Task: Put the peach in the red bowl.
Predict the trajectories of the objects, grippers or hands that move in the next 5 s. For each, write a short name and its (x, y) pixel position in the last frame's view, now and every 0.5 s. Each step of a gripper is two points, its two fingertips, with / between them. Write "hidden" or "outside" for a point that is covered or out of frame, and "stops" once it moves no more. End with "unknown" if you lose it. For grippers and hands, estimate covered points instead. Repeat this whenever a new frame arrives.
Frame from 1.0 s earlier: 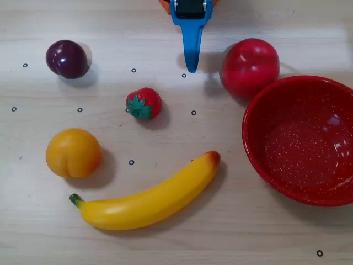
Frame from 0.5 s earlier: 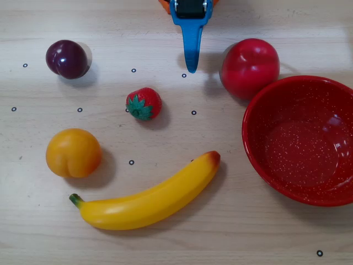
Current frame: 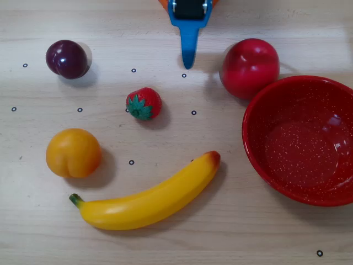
blue robot gripper: (188, 67)/(188, 65) (154, 61)/(155, 59) (95, 62)/(98, 59) (49, 131)/(58, 93) (48, 172)/(60, 114) (68, 190)/(73, 123) (73, 194)/(76, 126) (67, 198)/(74, 128) (65, 202)/(73, 130) (66, 201)/(73, 130) (70, 191)/(72, 130)

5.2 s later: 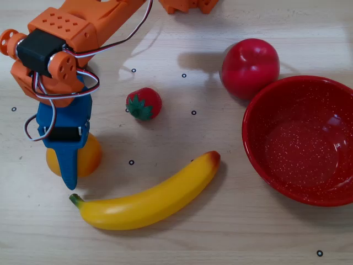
yellow-orange peach: (74, 153) (76, 150) (108, 95) (140, 39) (185, 27) (250, 81) (305, 131) (319, 165) stops
blue robot gripper: (72, 188)/(71, 130) (77, 184)/(73, 127) (109, 126)/(108, 78) (141, 68)/(142, 29) (191, 55)/(186, 20) (268, 108)/(241, 68) (326, 144)/(288, 107) (309, 112)/(302, 105) (228, 70)/(226, 66) (189, 56)/(189, 53) (190, 76)/(190, 73)

